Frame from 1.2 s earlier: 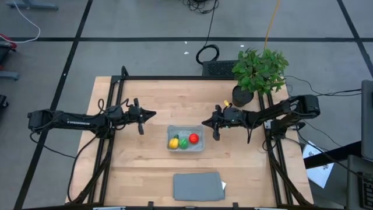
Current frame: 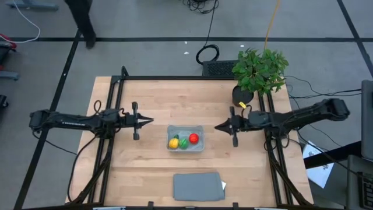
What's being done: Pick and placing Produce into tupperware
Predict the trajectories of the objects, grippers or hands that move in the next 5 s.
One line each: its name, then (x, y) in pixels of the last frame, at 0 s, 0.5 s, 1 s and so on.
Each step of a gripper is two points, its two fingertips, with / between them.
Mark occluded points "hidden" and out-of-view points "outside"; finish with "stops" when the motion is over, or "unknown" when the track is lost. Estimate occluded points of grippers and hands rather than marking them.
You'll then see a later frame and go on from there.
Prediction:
robot's right gripper: (215, 127)/(215, 127) (225, 122)/(225, 122) (230, 121)/(230, 121) (231, 118)/(231, 118) (233, 118)/(233, 118) (234, 119)/(234, 119) stops

